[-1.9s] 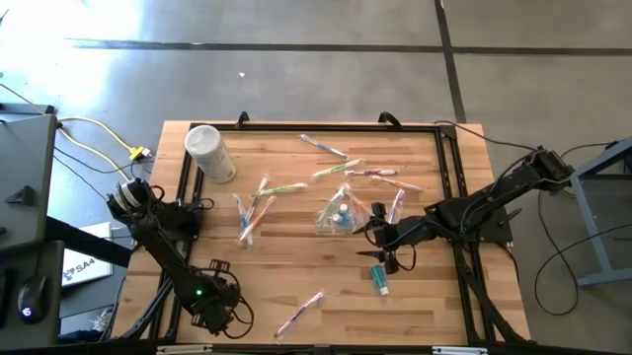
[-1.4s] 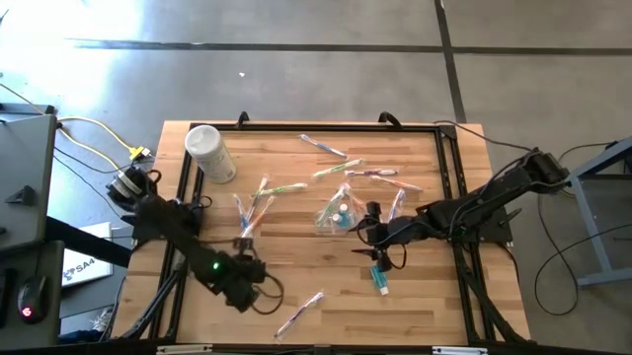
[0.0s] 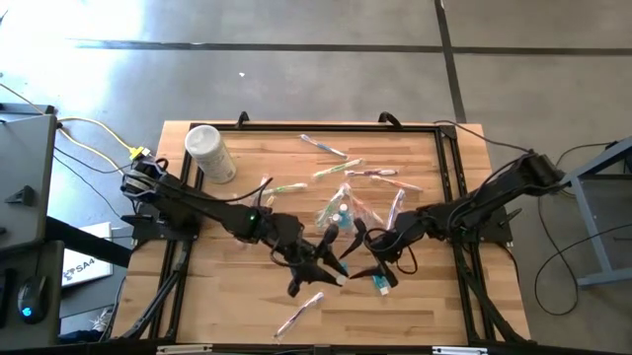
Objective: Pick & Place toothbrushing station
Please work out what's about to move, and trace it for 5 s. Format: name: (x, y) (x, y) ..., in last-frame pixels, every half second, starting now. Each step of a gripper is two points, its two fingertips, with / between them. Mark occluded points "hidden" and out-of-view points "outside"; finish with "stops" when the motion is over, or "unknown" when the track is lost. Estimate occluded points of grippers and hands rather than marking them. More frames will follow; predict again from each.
teal toothpaste tube with white cap: (342, 272) (346, 266) (348, 257) (350, 248) (352, 241) stops
robot's left gripper: (349, 276)/(345, 282) (352, 272)/(347, 278) (354, 267)/(344, 283) (354, 242)/(349, 266) (331, 237)/(334, 259) (345, 231)/(348, 256) (353, 225)/(354, 249) (353, 238)/(353, 246) (354, 238)/(354, 246) (356, 244)/(355, 253) (358, 245)/(356, 258)
robot's right gripper: (349, 277)/(339, 260) (344, 274)/(338, 265) (342, 270)/(339, 265) (343, 256)/(342, 252) (347, 238)/(347, 233) (346, 240)/(346, 236) stops

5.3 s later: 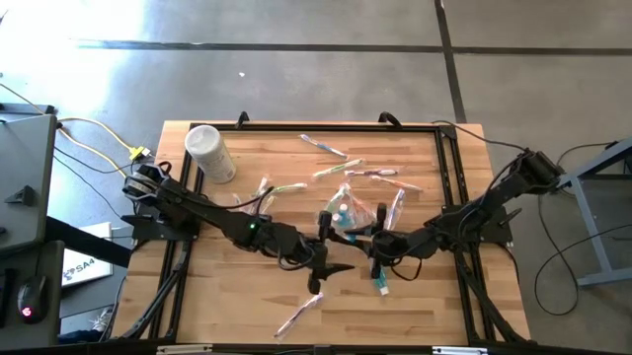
teal toothpaste tube with white cap: (353, 239) (353, 238) (352, 244) (352, 244) (352, 245) (351, 244) (339, 242) (337, 242) (338, 242) (338, 241) (343, 238)
robot's left gripper: (359, 245)/(356, 265) (357, 240)/(355, 260) (353, 238)/(351, 259) (355, 238)/(354, 258) (359, 239)/(358, 254) (358, 243)/(357, 250) (346, 240)/(345, 246) (348, 239)/(348, 246) (349, 236)/(348, 242) (349, 235)/(349, 241) (353, 232)/(353, 238)
robot's right gripper: (344, 238)/(345, 234) (345, 240)/(346, 235) (347, 244)/(347, 239) (346, 242)/(347, 237) (346, 242)/(347, 237) (346, 244)/(347, 237) (354, 249)/(357, 233) (343, 250)/(344, 235) (340, 253)/(339, 239) (338, 248)/(337, 240) (338, 247)/(336, 238)

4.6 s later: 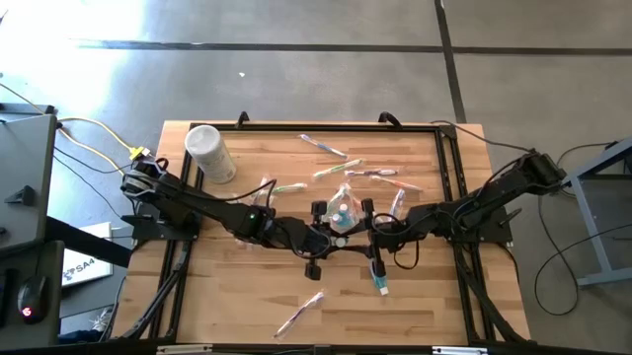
teal toothpaste tube with white cap: (338, 241) (344, 238) (344, 238) (344, 238) (346, 239) (348, 240) (351, 242) (366, 232) (369, 220) (357, 213) (351, 210)
robot's left gripper: (350, 235)/(349, 241) (353, 232)/(353, 238) (353, 232)/(353, 238) (353, 233)/(353, 239) (354, 241)/(353, 247) (353, 245)/(352, 251) (349, 233)/(348, 253) (331, 220)/(332, 241) (320, 211)/(324, 231) stops
robot's right gripper: (338, 248)/(337, 239) (338, 247)/(336, 239) (338, 248)/(335, 236) (337, 245)/(336, 237) (337, 245)/(336, 235) (337, 243)/(336, 237) (341, 244)/(340, 237) (354, 236)/(353, 229) (358, 220)/(357, 214) (344, 214)/(344, 208) (340, 212)/(340, 206)

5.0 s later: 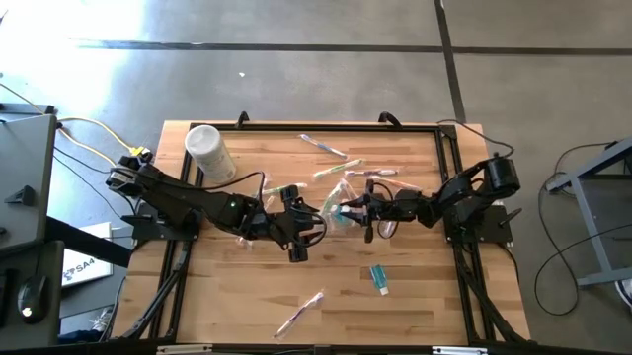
wrapped orange toothbrush: (257, 219) (257, 219) (257, 219) (257, 219) (257, 219) (257, 219) (257, 219) (257, 219) (257, 219) (259, 220) (277, 234)
robot's left gripper: (320, 211)/(323, 231) (320, 211)/(323, 231) (320, 211)/(323, 231) (320, 211)/(323, 231) (320, 214)/(323, 233) (281, 218)/(287, 235) (257, 206)/(265, 220) (259, 206)/(268, 217) (255, 211)/(265, 221) (264, 219)/(265, 220) (287, 223)/(287, 224)
robot's right gripper: (340, 212)/(340, 206) (340, 210)/(341, 204) (341, 207)/(342, 201) (340, 211)/(342, 200) (342, 212)/(343, 200) (355, 224)/(355, 211) (361, 232)/(360, 220) stops

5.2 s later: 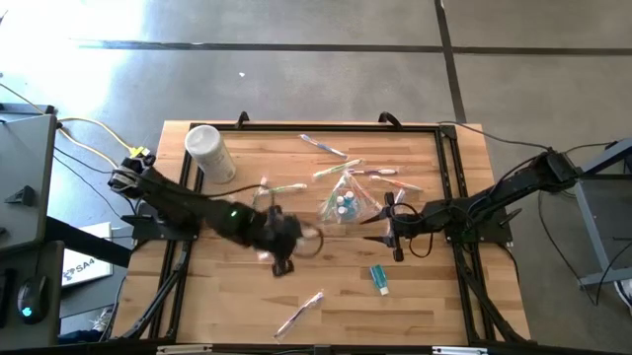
wrapped orange toothbrush: (287, 244) (334, 251) (351, 230) (355, 231) (356, 230) (357, 230) (359, 229) (367, 198) (369, 182) (366, 180) (363, 185)
robot's left gripper: (296, 244)/(296, 244) (341, 248)/(341, 248) (354, 230)/(354, 230) (359, 230)/(359, 230) (360, 230)/(360, 230) (359, 230)/(359, 230) (353, 236)/(353, 240) (345, 239)/(343, 253) (321, 241)/(320, 255) (311, 242)/(312, 255) (307, 241)/(309, 254)
robot's right gripper: (362, 237)/(360, 225) (365, 242)/(362, 229) (366, 240)/(363, 226) (366, 235)/(362, 222) (364, 233)/(363, 226) (363, 230)/(363, 229) (362, 229)/(362, 228) (365, 198)/(365, 197) (370, 178)/(370, 177) (364, 177)/(365, 177) (356, 185)/(358, 182)

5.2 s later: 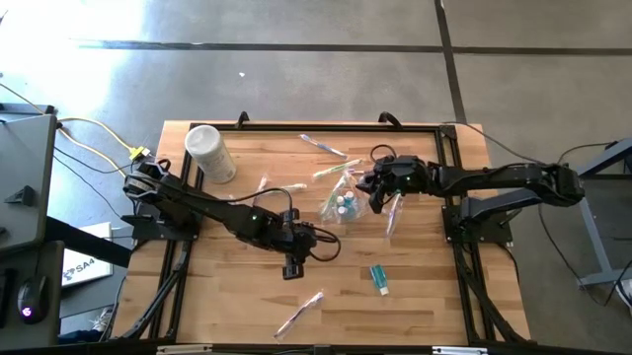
robot's left gripper: (307, 241)/(309, 254) (306, 241)/(307, 254) (293, 239)/(295, 252) (289, 232)/(288, 245) (291, 226)/(287, 238) (288, 231)/(283, 243) (290, 239)/(285, 251) (291, 243)/(286, 255) (292, 243)/(287, 255) (293, 243)/(288, 256) (294, 234)/(288, 246)
robot's right gripper: (356, 185)/(358, 180) (350, 183)/(354, 169) (394, 261)/(380, 244) (382, 286)/(379, 268) (386, 301)/(395, 290) (377, 297)/(388, 288) (381, 291)/(393, 284) (381, 296)/(393, 290) (377, 286)/(389, 280) (384, 285)/(388, 282) (381, 292)/(385, 288)

